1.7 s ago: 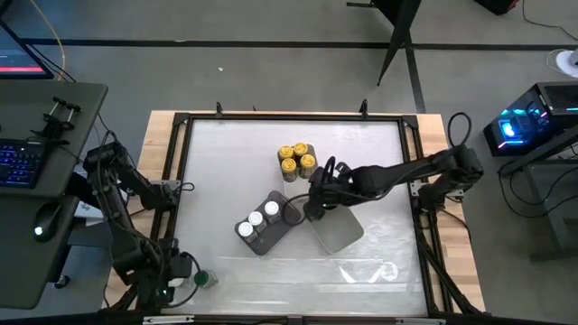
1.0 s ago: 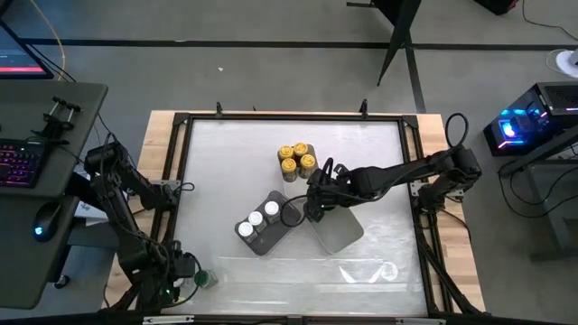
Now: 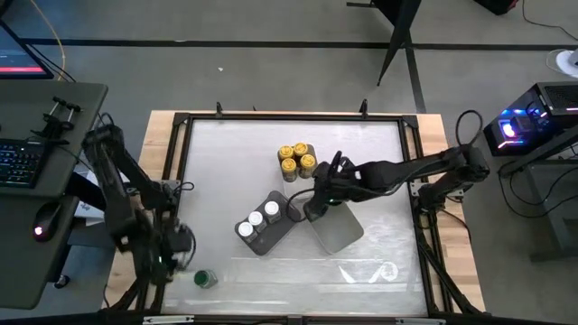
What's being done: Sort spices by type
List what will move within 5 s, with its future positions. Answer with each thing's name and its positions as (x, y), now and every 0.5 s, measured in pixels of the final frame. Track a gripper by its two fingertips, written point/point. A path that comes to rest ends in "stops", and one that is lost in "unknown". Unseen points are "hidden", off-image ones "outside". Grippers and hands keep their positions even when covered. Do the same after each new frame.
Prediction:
white-capped spice jar: (175, 256) (244, 222) (287, 221) hidden hidden hidden hidden hidden (279, 220) stops
robot's left gripper: (181, 255)/(180, 267) (236, 209)/(236, 221) (288, 204)/(285, 217) (289, 210)/(282, 220) (284, 213)/(275, 221) (282, 215)/(273, 222) (284, 210)/(272, 222) (275, 199)/(265, 216) (206, 237)/(206, 257) (201, 269)/(206, 288) (196, 271)/(205, 288)
robot's right gripper: (316, 184)/(316, 184) (329, 166)/(329, 166) (346, 149)/(346, 149) (361, 151)/(361, 151) (360, 149)/(360, 149) (360, 149)/(360, 149) (360, 149)/(360, 149) (359, 150)/(359, 150) (353, 155)/(353, 155) stops

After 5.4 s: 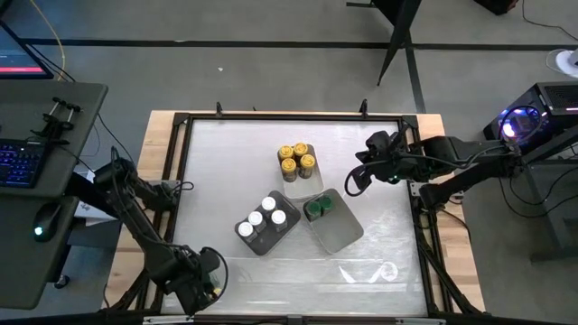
green-capped spice jar: (206, 279) (221, 263) (236, 246) (254, 232) (283, 230) (300, 218) (311, 213) (326, 224) (327, 223) (324, 220) (322, 221)
robot's left gripper: (199, 273)/(207, 289) (201, 272)/(207, 284) (209, 259)/(211, 269) (243, 221)/(242, 231) (276, 221)/(273, 232) (299, 208)/(296, 220) (304, 203)/(301, 215) (327, 214)/(321, 225) (322, 216)/(316, 225) stops
robot's right gripper: (356, 155)/(356, 155) (356, 155)/(356, 155) (358, 154)/(358, 154) (358, 157)/(358, 157) (355, 157)/(355, 157) (352, 161)/(352, 161) (350, 158)/(350, 158) (349, 155)/(349, 155) (345, 154)/(345, 154) (349, 217)/(349, 217) (331, 227)/(331, 227)

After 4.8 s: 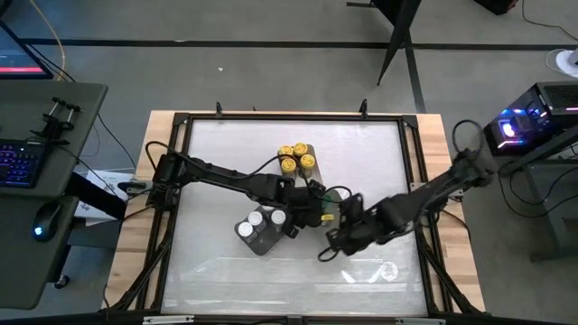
robot's left gripper: (320, 210)/(314, 219) (315, 211)/(309, 221) (317, 212)/(310, 221) (318, 212)/(312, 222) (321, 214)/(313, 228) (316, 205)/(308, 220) (276, 197)/(273, 213) (240, 159)/(240, 160) (230, 164)/(230, 164) (230, 166)/(230, 166) (231, 169)/(231, 169)
robot's right gripper: (342, 229)/(342, 229) (338, 237)/(338, 237) (327, 231)/(327, 231) (322, 221)/(322, 221) (323, 221)/(323, 221) (328, 218)/(328, 218) (337, 211)/(337, 211) (345, 201)/(345, 201) (345, 199)/(345, 199) (349, 201)/(349, 201) (353, 189)/(353, 189)

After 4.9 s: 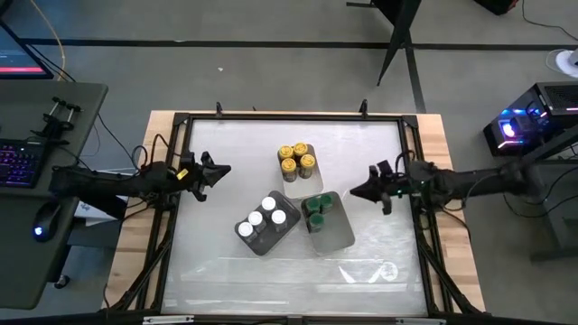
robot's right gripper: (349, 193)/(349, 193) (356, 188)/(356, 188) (353, 181)/(353, 181) (365, 177)/(365, 177) stops

